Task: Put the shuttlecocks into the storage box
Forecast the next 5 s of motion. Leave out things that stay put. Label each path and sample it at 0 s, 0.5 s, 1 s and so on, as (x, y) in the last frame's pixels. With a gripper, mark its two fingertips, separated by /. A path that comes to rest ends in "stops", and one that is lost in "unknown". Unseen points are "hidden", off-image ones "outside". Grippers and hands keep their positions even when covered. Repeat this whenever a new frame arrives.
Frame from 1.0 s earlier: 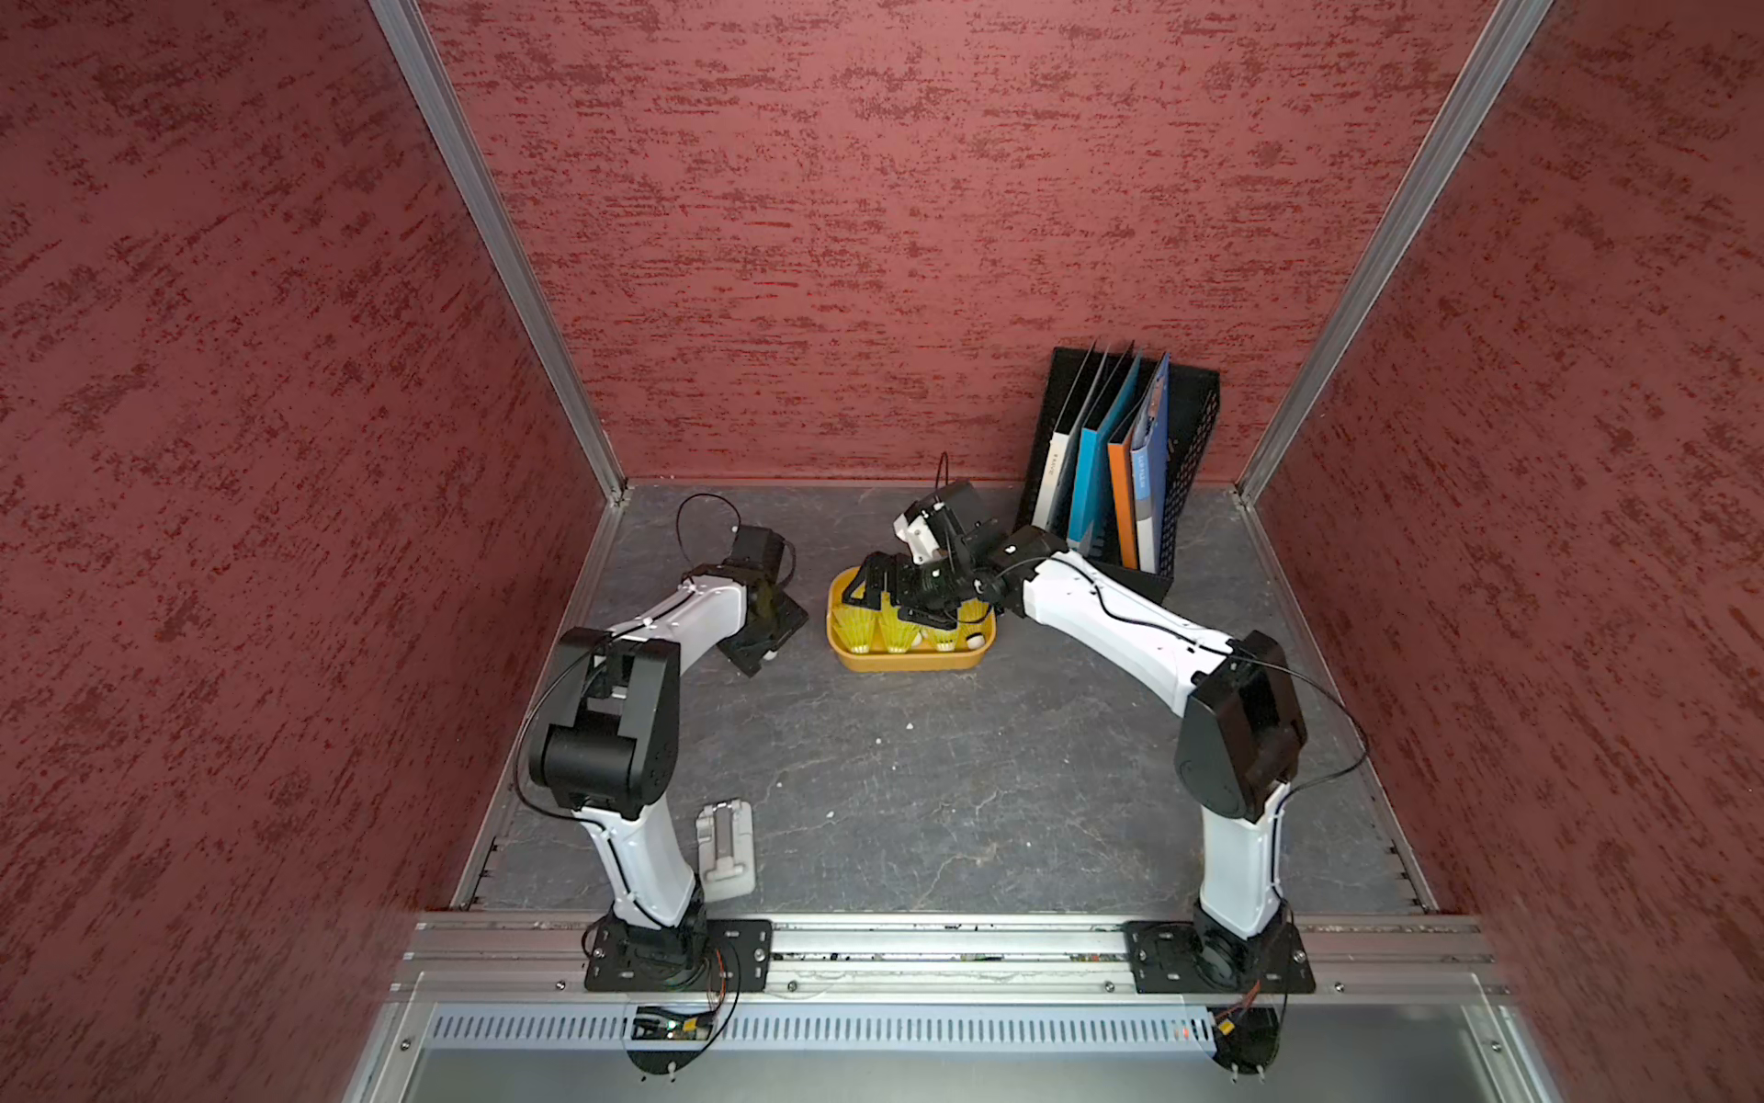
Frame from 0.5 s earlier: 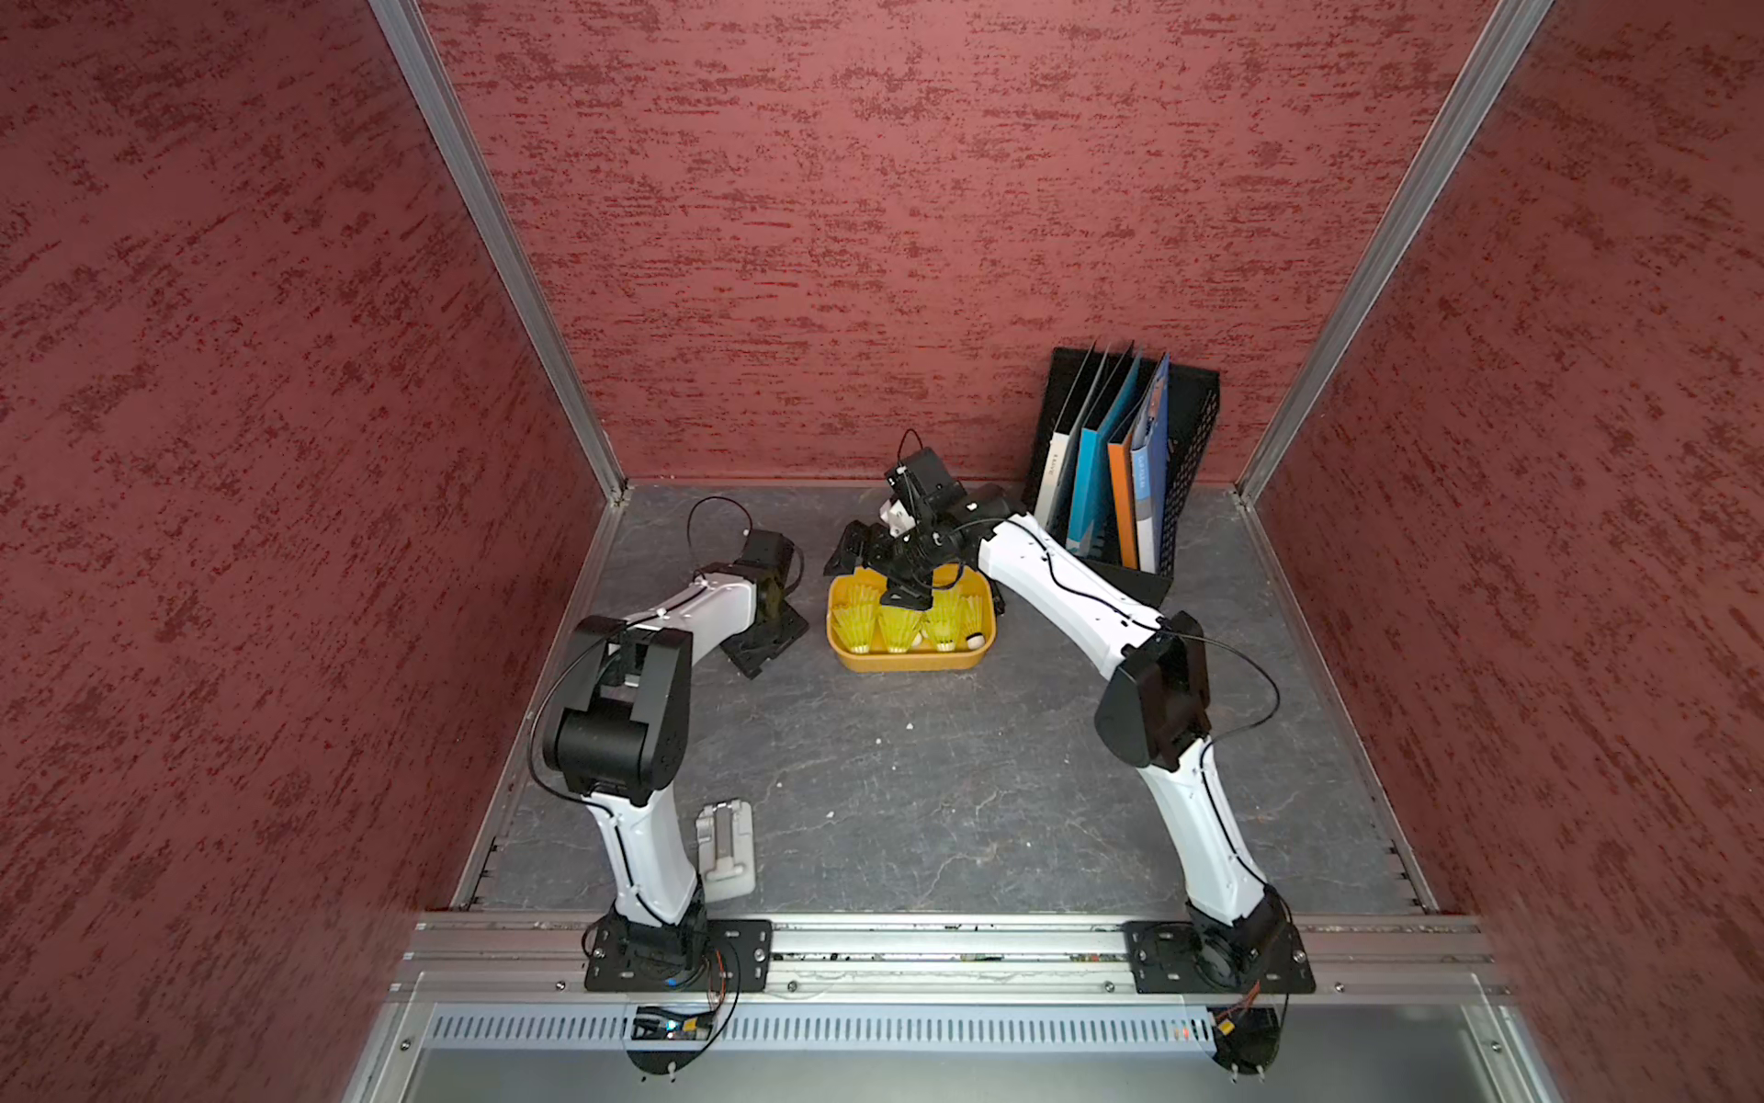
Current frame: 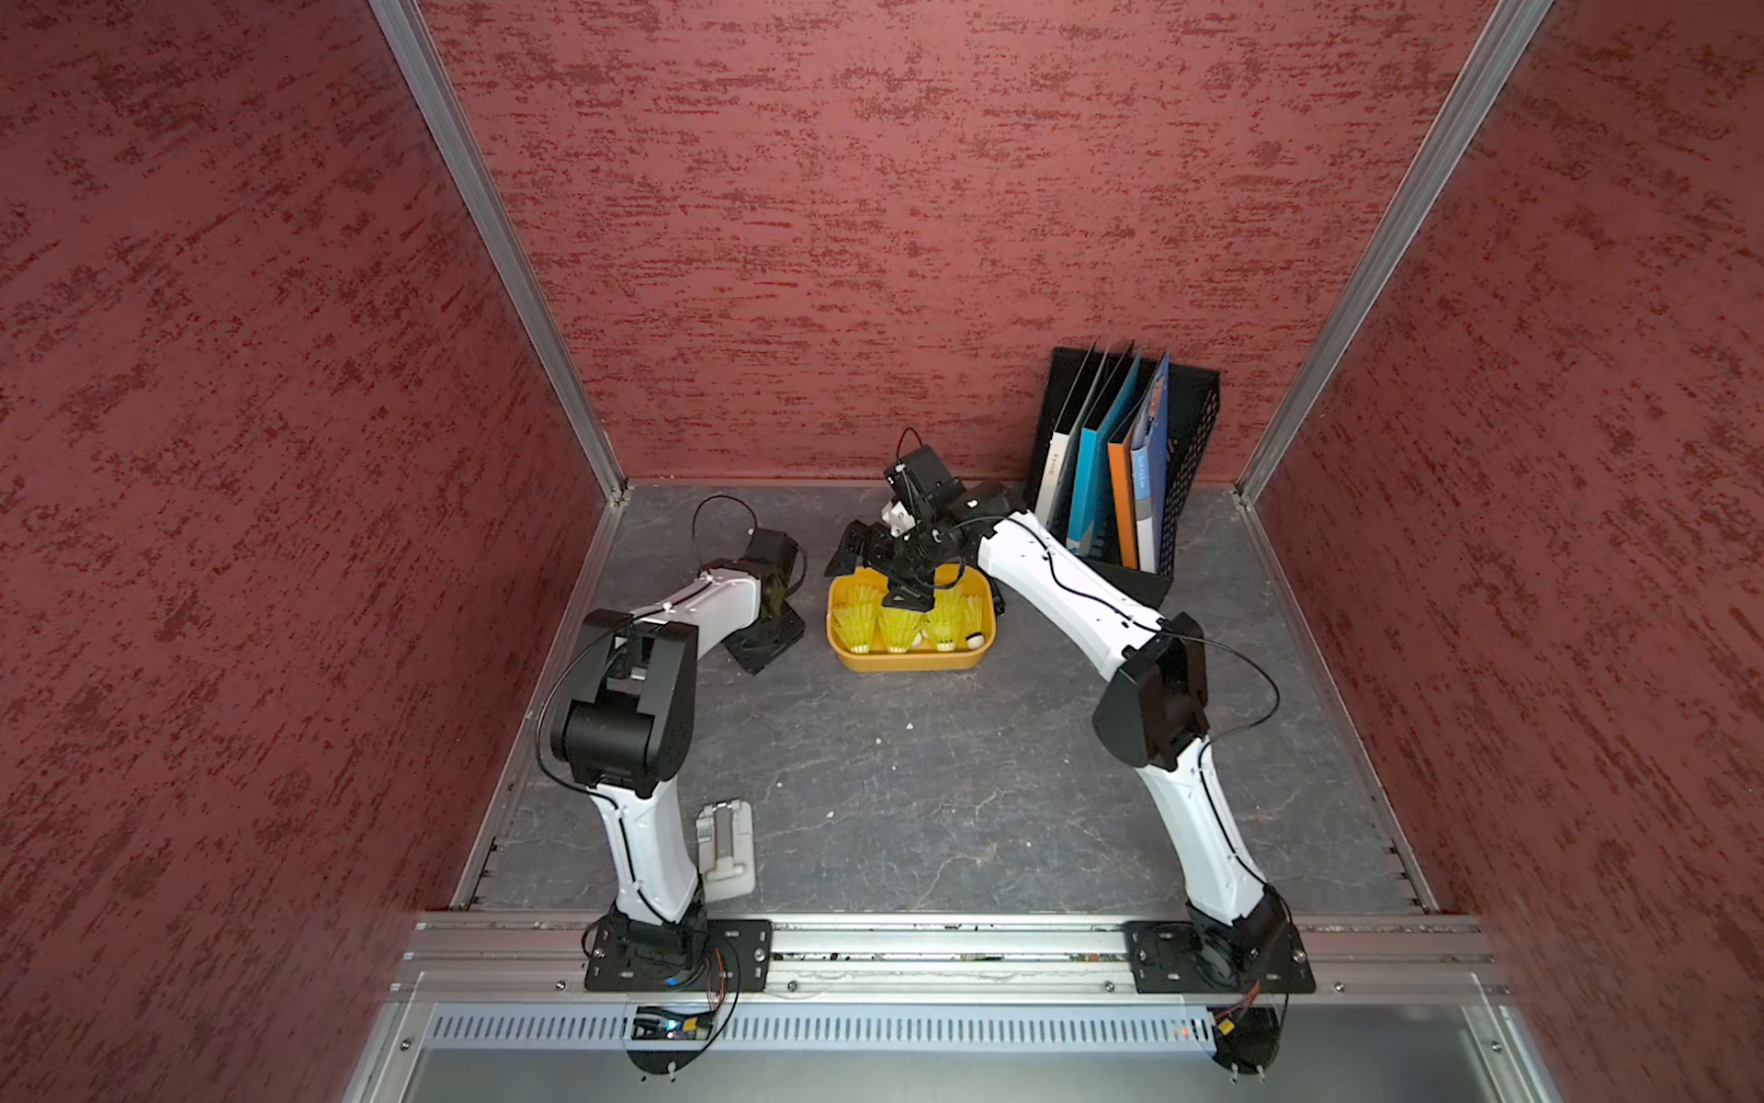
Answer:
robot's left gripper: (758, 662)/(781, 643) (764, 659)/(777, 650) (768, 642)/(783, 634) (832, 575)/(848, 571) (852, 590)/(867, 586) (848, 595)/(864, 592) (847, 601)/(862, 598) (846, 605)/(862, 602) (837, 602)/(862, 596) (830, 591)/(862, 580) (797, 606)/(851, 578)
robot's right gripper: (832, 569)/(886, 599) (839, 585)/(894, 613) (855, 564)/(913, 589) (900, 596)/(962, 615) (908, 586)/(968, 608) (903, 574)/(963, 595) (895, 568)/(954, 592) (894, 569)/(952, 595) (895, 568)/(952, 595) (895, 558)/(952, 584) (900, 554)/(960, 575)

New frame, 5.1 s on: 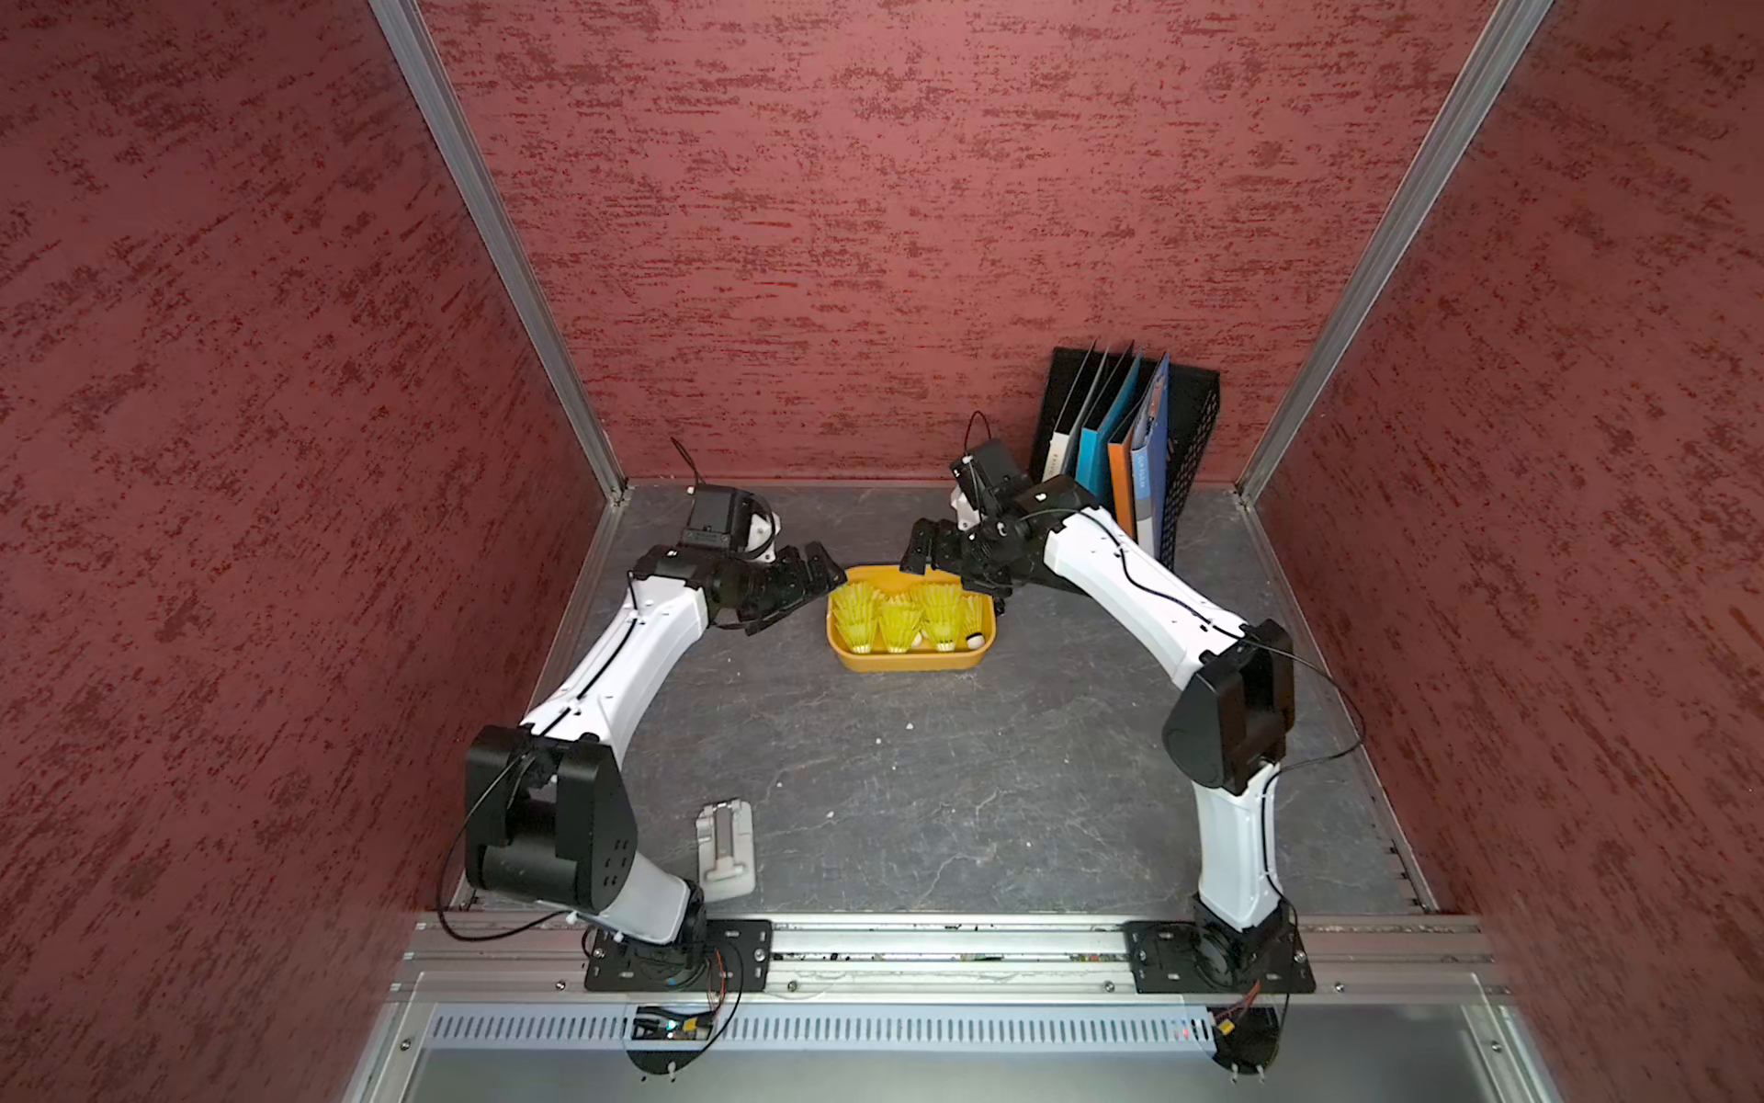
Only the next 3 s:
robot's left gripper: (791, 607)/(844, 578) (749, 593)/(805, 564) (690, 626)/(752, 600) (655, 637)/(716, 614) (666, 651)/(728, 635) (683, 609)/(747, 602) (686, 614)/(750, 607)
robot's right gripper: (906, 563)/(966, 582) (968, 564)/(1027, 581) (1097, 586)/(1169, 597) (1099, 609)/(1170, 611) (1132, 636)/(1203, 643) (1123, 619)/(1190, 623) (1121, 612)/(1188, 616)

